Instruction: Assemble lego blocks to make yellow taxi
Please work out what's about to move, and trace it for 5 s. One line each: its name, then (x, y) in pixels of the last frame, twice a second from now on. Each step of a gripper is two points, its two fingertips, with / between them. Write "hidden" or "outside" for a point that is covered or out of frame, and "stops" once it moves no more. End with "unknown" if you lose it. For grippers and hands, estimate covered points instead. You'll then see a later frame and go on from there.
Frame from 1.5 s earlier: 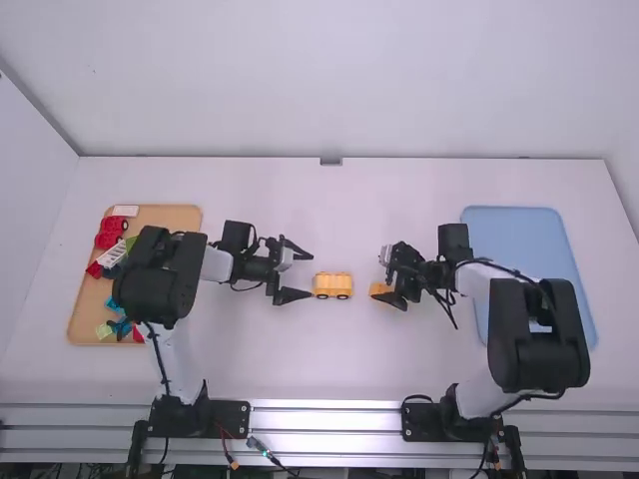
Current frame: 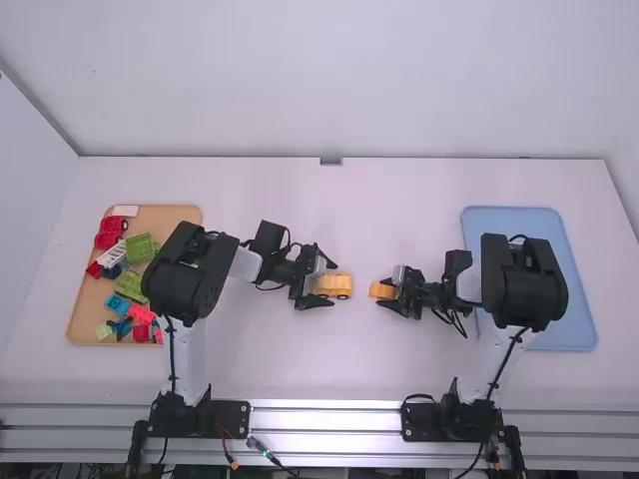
yellow roof block: (382, 290) (382, 291) (382, 291) (380, 290) (376, 288) (367, 284) (351, 276) (341, 276) stops
robot's right gripper: (377, 301)/(380, 283) (377, 299)/(379, 286) (378, 296)/(379, 287) (377, 298)/(378, 289) (378, 292)/(379, 282) (361, 283)/(361, 272) (344, 283)/(343, 272) (338, 282)/(336, 271) stops

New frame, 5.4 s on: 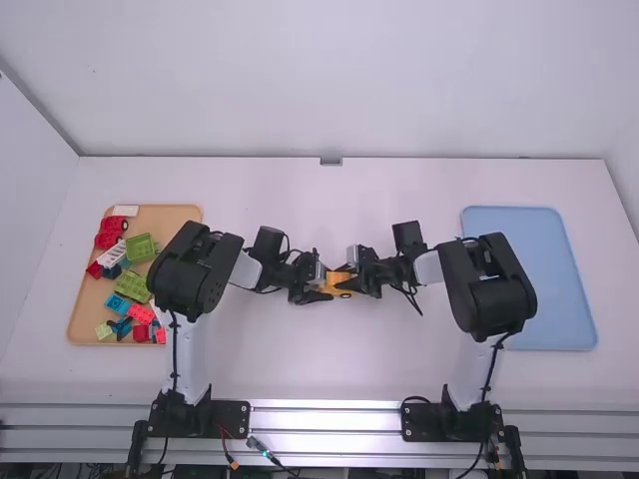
robot's right gripper: (335, 284)/(335, 273) (329, 284)/(329, 273) (332, 282)/(333, 271) (331, 283)/(330, 273) (327, 282)/(327, 272) (325, 281)/(325, 271) (325, 280)/(325, 270) (325, 280)/(325, 270) (327, 284)/(327, 270) (330, 280)/(330, 264) (344, 280)/(347, 245)

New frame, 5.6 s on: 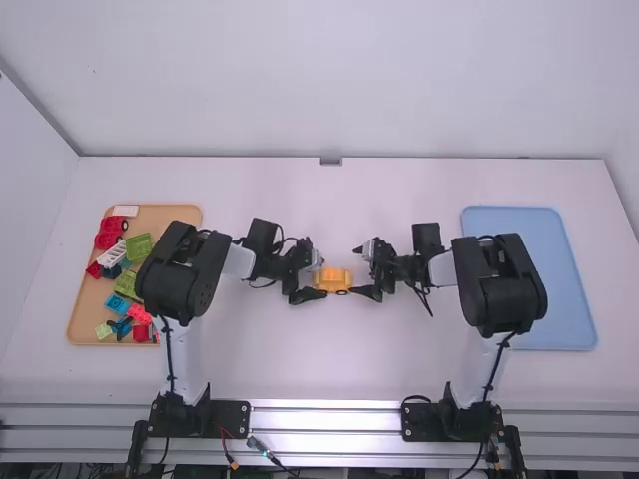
yellow wheeled car base: (332, 282) (332, 282) (332, 281) (332, 276) (364, 256) (441, 246) (509, 251) (502, 256) (502, 262) stops
yellow roof block: (334, 275) (333, 275) (333, 274) (333, 269) (365, 250) (443, 241) (512, 247) (505, 252) (507, 259) stops
robot's left gripper: (324, 261)/(326, 295) (308, 252)/(305, 290) (304, 250)/(300, 289) (304, 250)/(300, 289) (301, 250)/(298, 289) (301, 245)/(298, 284) (299, 242)/(296, 281) (298, 239)/(298, 277) (297, 238)/(298, 276) (278, 215)/(301, 238) (265, 195)/(296, 213)
robot's right gripper: (349, 288)/(353, 252) (333, 293)/(338, 256) (322, 293)/(326, 258) (320, 285)/(322, 265) (345, 267)/(352, 250) (435, 241)/(453, 231) (498, 251)/(520, 249) (492, 252)/(515, 250) (487, 253)/(526, 251) (498, 230)/(542, 231) (432, 216)/(476, 202)

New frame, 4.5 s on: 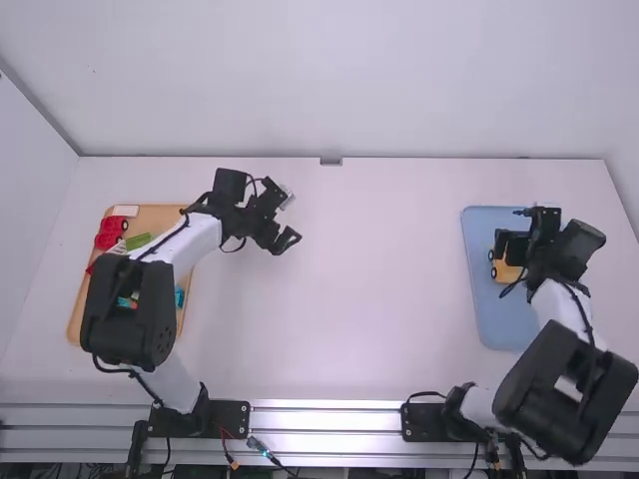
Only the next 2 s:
robot's left gripper: (278, 215)/(301, 238) (265, 195)/(296, 213) (252, 207)/(292, 227) (217, 218)/(251, 225) (199, 258)/(219, 259)
robot's right gripper: (498, 230)/(542, 231) (432, 216)/(476, 202) (380, 221)/(420, 201) (427, 233)/(463, 229) (443, 271)/(463, 271)

